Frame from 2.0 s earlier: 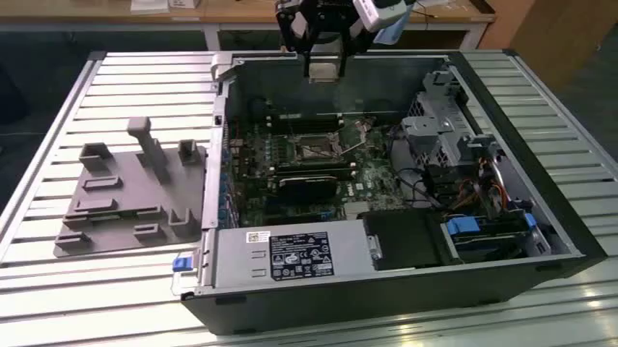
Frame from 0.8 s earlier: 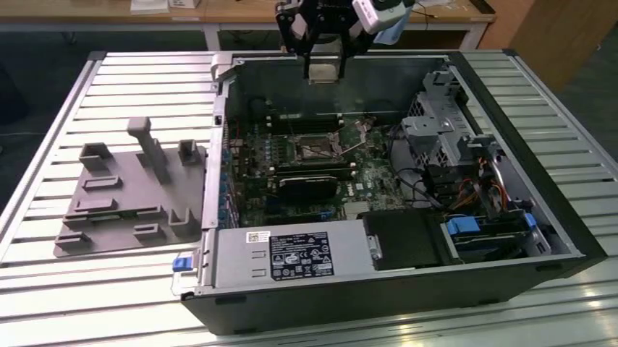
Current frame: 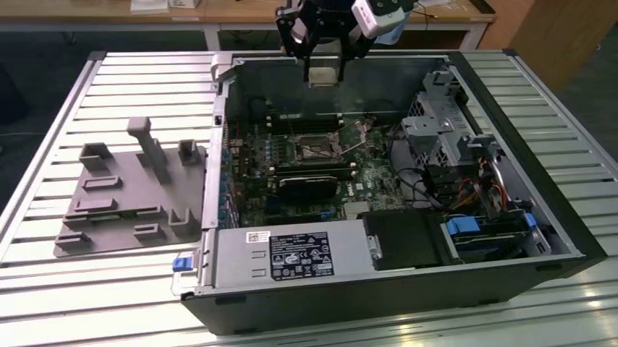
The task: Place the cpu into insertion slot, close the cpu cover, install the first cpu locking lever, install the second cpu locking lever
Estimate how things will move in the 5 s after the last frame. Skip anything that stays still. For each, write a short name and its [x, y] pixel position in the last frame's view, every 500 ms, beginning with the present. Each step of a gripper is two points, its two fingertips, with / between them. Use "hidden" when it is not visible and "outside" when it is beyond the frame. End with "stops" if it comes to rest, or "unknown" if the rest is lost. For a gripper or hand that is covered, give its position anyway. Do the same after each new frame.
square silver CPU: [323, 76] [323, 79] [323, 82] [323, 84] [323, 86] [323, 87] [323, 89] [323, 90] stops
gripper: [336, 87]/[308, 87] [336, 89]/[308, 89] [336, 92]/[308, 92] [336, 95]/[309, 93] [337, 97]/[310, 94] [337, 99]/[311, 94] [338, 101]/[312, 94] [338, 103]/[313, 95] [339, 105]/[314, 95] stops

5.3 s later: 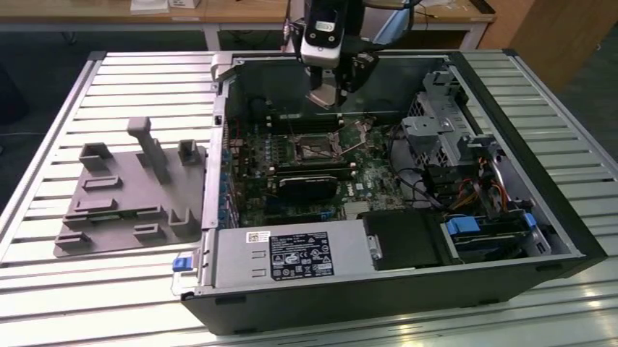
square silver CPU: [323, 96] [324, 98] [324, 100] [324, 102] [324, 104] [324, 105] [324, 107] [324, 109] [323, 111] [322, 114] [321, 117]
gripper: [338, 111]/[318, 98] [338, 113]/[319, 99] [338, 115]/[321, 100] [337, 117]/[322, 101] [337, 120]/[324, 103] [336, 122]/[325, 105] [335, 124]/[326, 106] [334, 127]/[328, 108] [332, 129]/[327, 110] [329, 131]/[325, 113] [327, 134]/[322, 115]

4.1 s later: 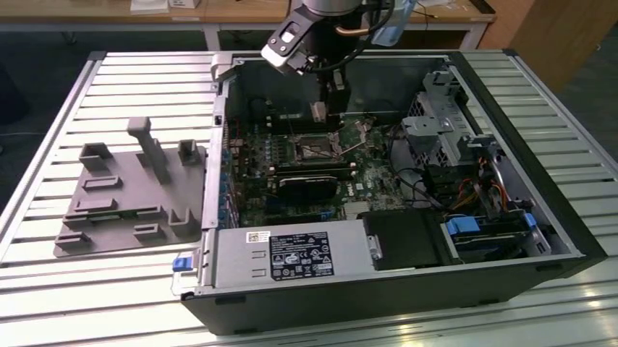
square silver CPU: [323, 112] [322, 115] [321, 117] [320, 120] [319, 123] [318, 126] [318, 129] [317, 132] [317, 135] stops
gripper: [332, 129]/[327, 111] [328, 131]/[324, 113] [326, 134]/[322, 116] [326, 137]/[322, 119] [325, 140]/[321, 122] [325, 143]/[321, 125] [324, 145]/[320, 128] [323, 148]/[320, 130] [323, 150]/[319, 133] stops

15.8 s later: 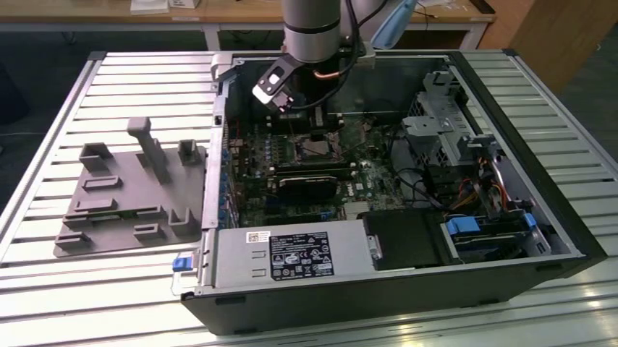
gripper: [318, 144]/[318, 144] [315, 145]/[315, 145] [317, 144]/[317, 144] [319, 144]/[319, 144] [320, 142]/[320, 142] [320, 138]/[320, 138] [320, 135]/[320, 135] [321, 131]/[321, 131] stops

